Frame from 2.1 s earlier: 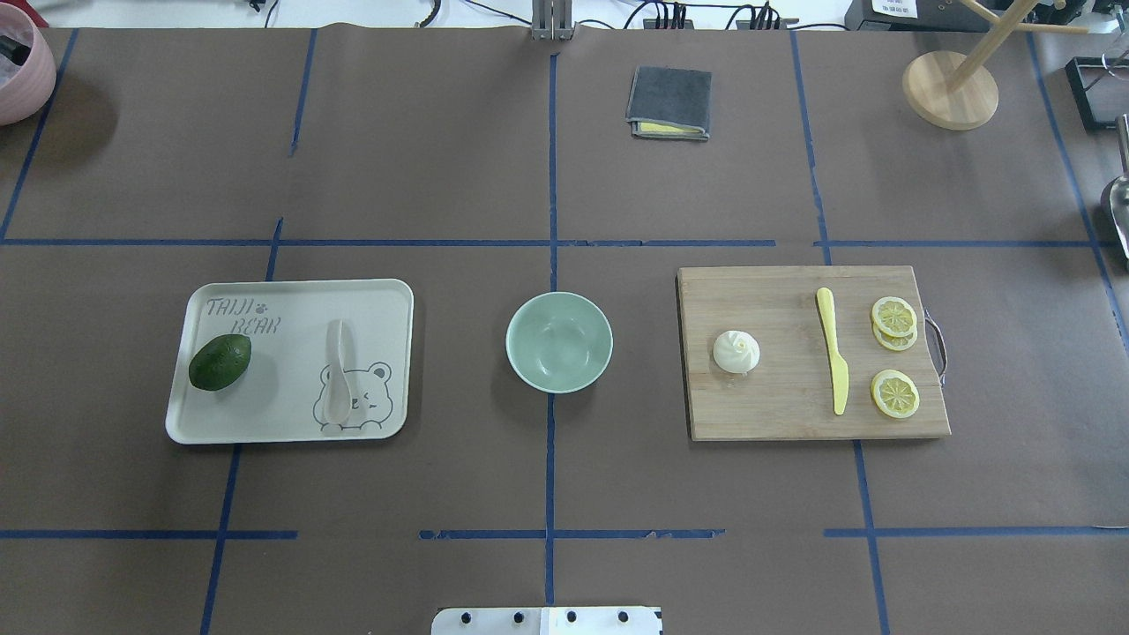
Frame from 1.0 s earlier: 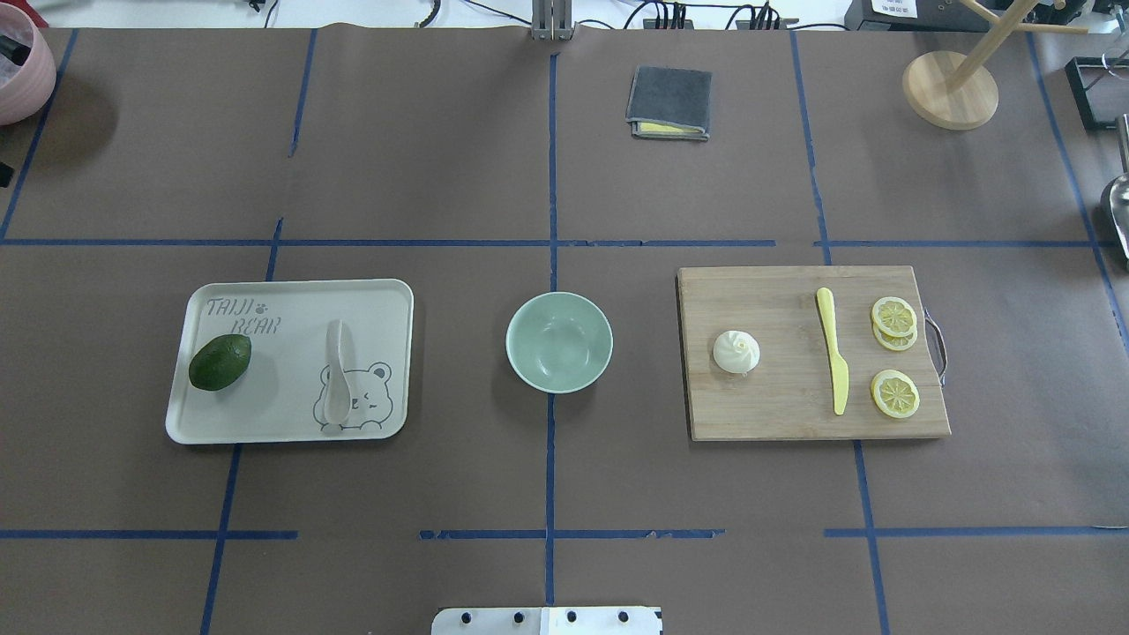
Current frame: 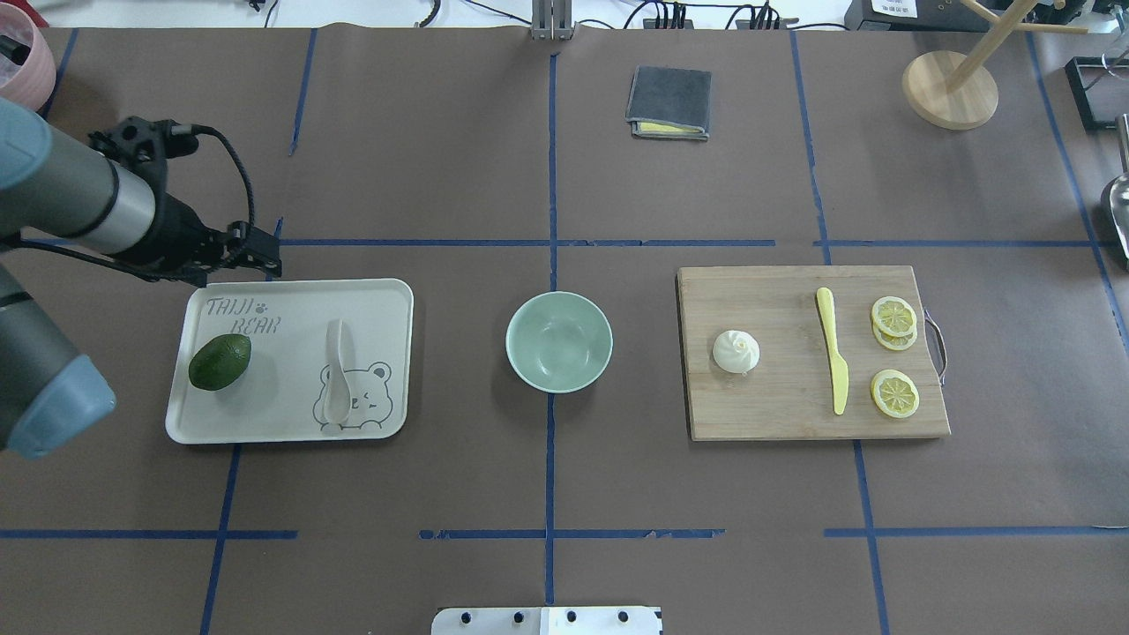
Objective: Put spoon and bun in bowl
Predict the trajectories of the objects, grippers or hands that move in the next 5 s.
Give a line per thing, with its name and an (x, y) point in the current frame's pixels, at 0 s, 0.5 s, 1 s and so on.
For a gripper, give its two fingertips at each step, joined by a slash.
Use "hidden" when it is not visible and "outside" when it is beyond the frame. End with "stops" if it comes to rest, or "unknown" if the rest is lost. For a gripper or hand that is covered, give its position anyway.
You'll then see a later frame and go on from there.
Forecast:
white soup spoon: (337, 374) (337, 374) (337, 374) (337, 374) (335, 375) (337, 369) (375, 337) (440, 311) (504, 313) (546, 324) (565, 321)
robot's left gripper: (237, 297)/(305, 287) (286, 328)/(348, 321) (301, 344)/(354, 339) (311, 355)/(353, 352) (328, 358)/(342, 356) (332, 352)/(344, 351) (372, 295)/(384, 293) (450, 274)/(461, 269) (508, 287)/(518, 281) (533, 297)/(543, 291) (548, 293)/(557, 287)
robot's right gripper: outside outside (1084, 171)/outside (1028, 176)/(1099, 189) (974, 184)/(1047, 197) (899, 208)/(972, 218) (791, 258)/(862, 268) (740, 291)/(808, 298) (722, 316)/(788, 320) (705, 332)/(769, 334) (702, 334)/(760, 336)

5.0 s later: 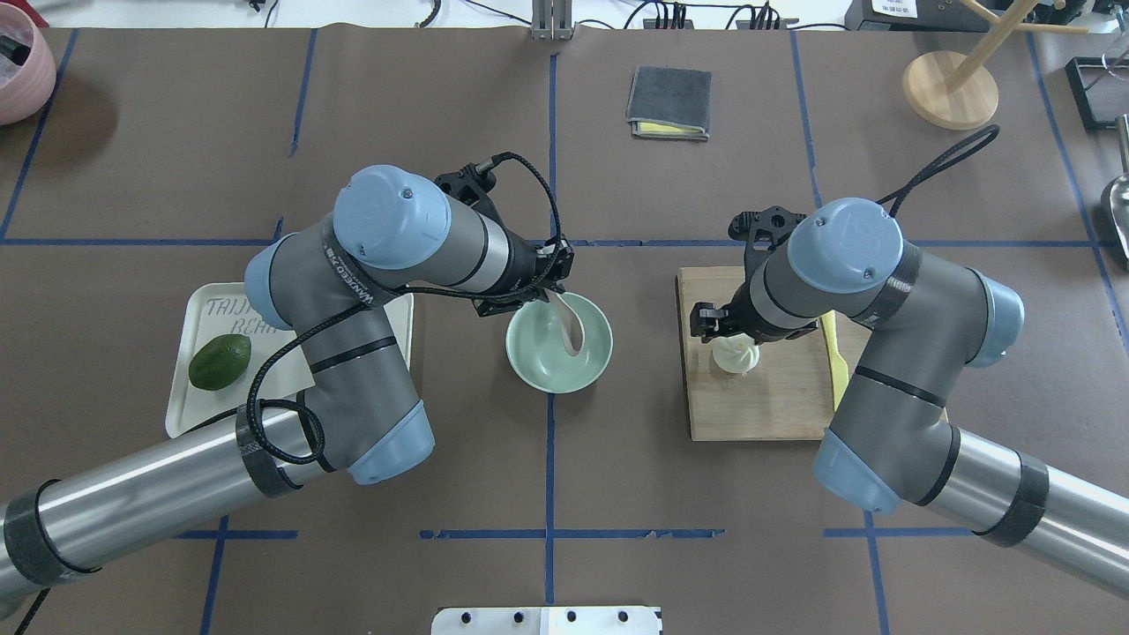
white steamed bun: (736, 351) (729, 353) (724, 350) (701, 326) (651, 299) (591, 310) (553, 324) (547, 341) (541, 358) stops
robot's left gripper: (548, 293)/(557, 287) (546, 295)/(556, 289) (532, 302)/(565, 282) (504, 293)/(561, 260) (399, 266)/(466, 246) (280, 219)/(352, 212) (195, 183)/(270, 187) (107, 144)/(185, 157) outside/(41, 145) outside outside
robot's right gripper: (704, 334)/(757, 336) (724, 336)/(732, 336) (721, 333)/(728, 333) (711, 307)/(716, 307) (647, 271)/(652, 271) (571, 287)/(576, 287) (544, 303)/(563, 302) (538, 297)/(602, 296) (665, 232)/(741, 223) (887, 186)/(961, 168) (1074, 197)/outside

